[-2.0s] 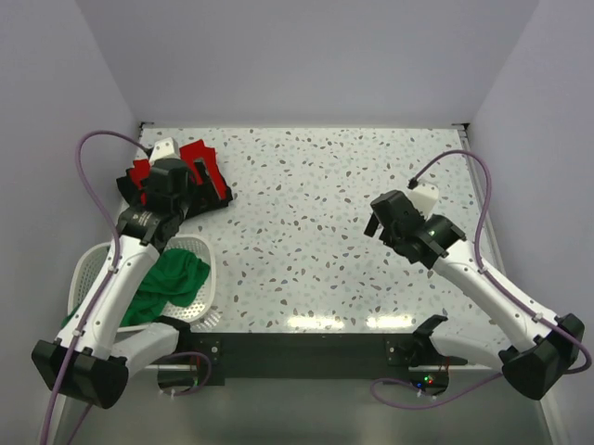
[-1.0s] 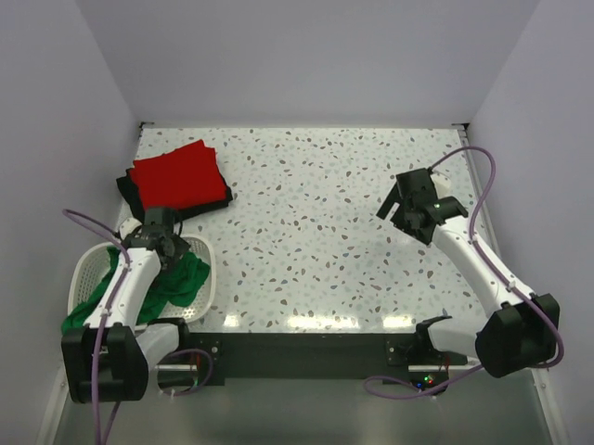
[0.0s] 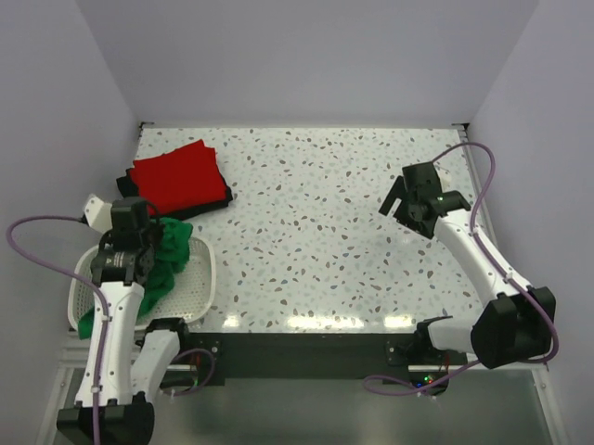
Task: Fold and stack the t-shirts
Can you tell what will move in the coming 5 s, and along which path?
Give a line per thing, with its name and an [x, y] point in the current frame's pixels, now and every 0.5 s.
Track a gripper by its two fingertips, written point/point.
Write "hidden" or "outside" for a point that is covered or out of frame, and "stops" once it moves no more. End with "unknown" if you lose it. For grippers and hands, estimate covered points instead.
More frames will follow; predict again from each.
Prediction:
green t-shirt: [145, 269] [191, 201] [277, 162] [335, 223] [335, 225] [336, 225] [337, 223] [340, 212] stops
robot's left gripper: [153, 229]/[153, 228] [181, 134]/[181, 134] [272, 86]/[272, 86] [236, 196]/[256, 189] [251, 226]/[274, 222] [251, 243]/[273, 240] [276, 228]/[276, 228] [278, 165]/[284, 164] [283, 190]/[301, 189] [318, 244]/[330, 246] [327, 254]/[339, 257]
robot's right gripper: [387, 213]/[417, 228] [387, 209]/[417, 224] [393, 205]/[423, 222] [398, 212]/[429, 229] [395, 217]/[424, 234] [389, 215]/[415, 231] [392, 232]/[396, 234] [387, 247]/[391, 249] [385, 238]/[401, 246] [387, 239]/[403, 248] [391, 245]/[406, 254]

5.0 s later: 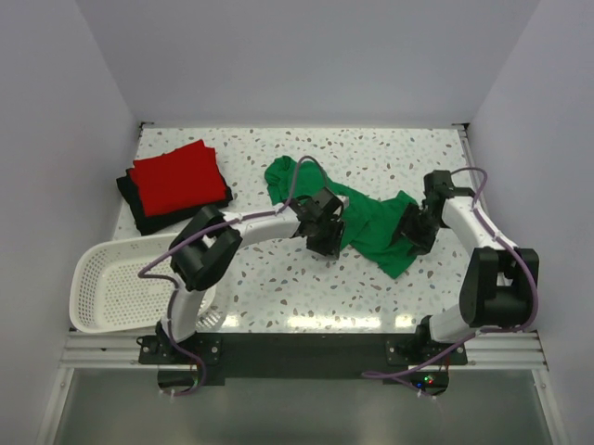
green t-shirt: [342, 214] [342, 214] [342, 214] [345, 212] [344, 212] [345, 212] [345, 210] [334, 169] [302, 137] [340, 186] [354, 127]
robot's left gripper: [327, 254]/[339, 257] [329, 248]/[341, 251] [331, 245]/[331, 245] [273, 202]/[273, 202] [256, 212]/[256, 212] [254, 213]/[254, 213] [257, 187]/[257, 187] [246, 86]/[246, 86] [130, 50]/[130, 50] [249, 56]/[249, 56] [248, 34]/[248, 34]
robot's right gripper: [391, 245]/[406, 254] [391, 244]/[406, 253] [392, 242]/[408, 252] [407, 241]/[422, 253] [409, 254]/[420, 262] [412, 256]/[417, 260] [419, 240]/[419, 240] [460, 152]/[460, 152] [532, 109]/[532, 109] [487, 115]/[487, 115] [502, 105]/[502, 105]

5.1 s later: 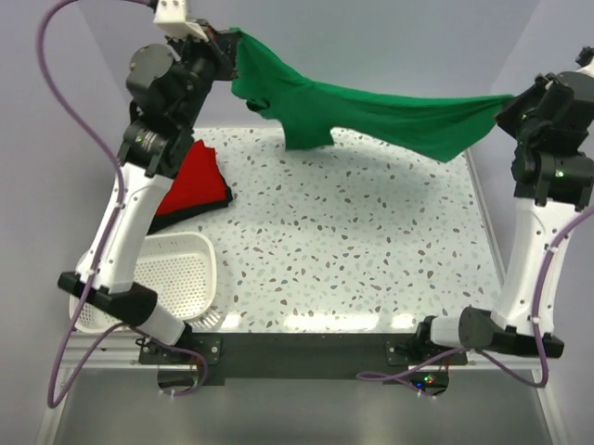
green t-shirt: [355, 107] [345, 132] [352, 208] [351, 238] [345, 247] [346, 245] [347, 233] [348, 211] stops
robot's left gripper: [236, 30]/[236, 30] [164, 9]/[164, 9] [274, 55]/[284, 56] [270, 138]/[295, 137] [269, 187]/[293, 184] [276, 208]/[299, 205] [281, 190]/[303, 186] [282, 166]/[302, 163] [280, 162]/[301, 160] [266, 179]/[286, 181] [253, 256]/[266, 258]
robot's right gripper: [512, 101]/[512, 101] [583, 79]/[583, 79] [493, 126]/[493, 126] [447, 166]/[475, 183] [424, 215]/[452, 232] [408, 234]/[432, 251] [408, 224]/[433, 240] [409, 201]/[432, 217] [405, 196]/[427, 212] [406, 201]/[431, 217] [404, 223]/[429, 239]

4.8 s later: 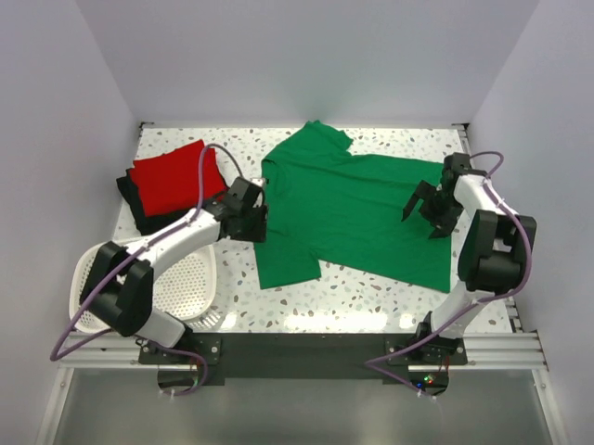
robot's left gripper: [251, 238]/[266, 239] [253, 270]/[264, 272] [259, 283]/[268, 284] [265, 283]/[265, 283] [261, 285]/[261, 285] [259, 287]/[259, 287] [259, 288]/[259, 288] [258, 279]/[258, 279] [249, 285]/[249, 285] [267, 252]/[267, 252] [281, 203]/[281, 203]
robot's right gripper: [404, 220]/[429, 236] [404, 226]/[429, 243] [403, 228]/[429, 245] [406, 234]/[432, 251] [428, 268]/[446, 284] [439, 284]/[446, 292] [442, 290]/[442, 290] [445, 290]/[445, 290] [444, 292]/[444, 292] [443, 282]/[443, 282] [446, 254]/[446, 254]

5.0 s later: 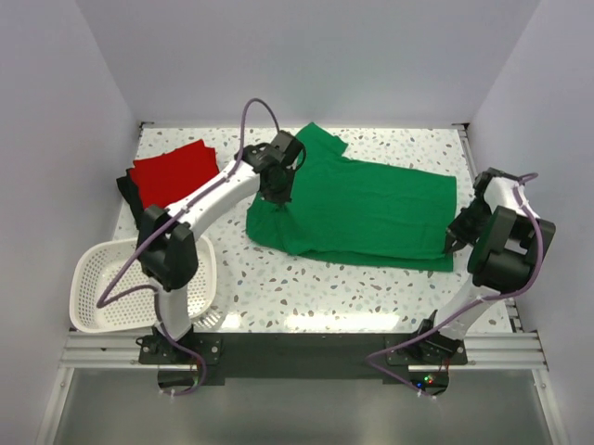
robot's left gripper: [281, 203]/[281, 203] [287, 170]/[287, 170] [283, 167]/[283, 167] [278, 167]/[278, 167] [276, 166]/[276, 166] [271, 157]/[295, 159] [251, 199]/[272, 201] [239, 215]/[256, 215] [237, 219]/[251, 218] [244, 220]/[256, 219] [247, 224]/[254, 223]
robot's right gripper: [446, 254]/[446, 254] [445, 237]/[445, 237] [446, 234]/[446, 234] [447, 232]/[447, 232] [447, 230]/[447, 230] [440, 211]/[454, 224] [434, 233]/[447, 246] [443, 248]/[451, 254] [443, 255]/[448, 259] stops

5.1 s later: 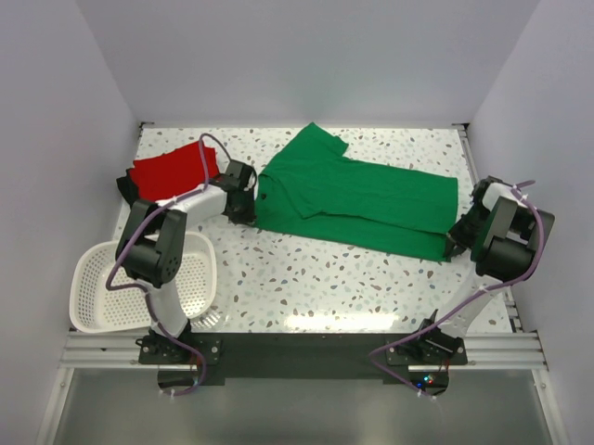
robot's left gripper: [250, 223]/[252, 223] [246, 217]/[247, 217] [239, 220]/[246, 221] [259, 199]/[274, 200] [267, 222]/[279, 221] [266, 222]/[279, 221] [263, 223]/[276, 223] [260, 231]/[275, 231] [279, 221]/[293, 222] [293, 220]/[307, 221] [296, 223]/[307, 224]
robot's right gripper: [446, 258]/[447, 258] [447, 258]/[448, 258] [450, 259]/[450, 260] [450, 246]/[462, 255] [444, 240]/[455, 247] [438, 243]/[446, 248] [437, 238]/[444, 242] [437, 230]/[442, 234] [437, 215]/[442, 220] [430, 219]/[436, 224] [418, 242]/[424, 247]

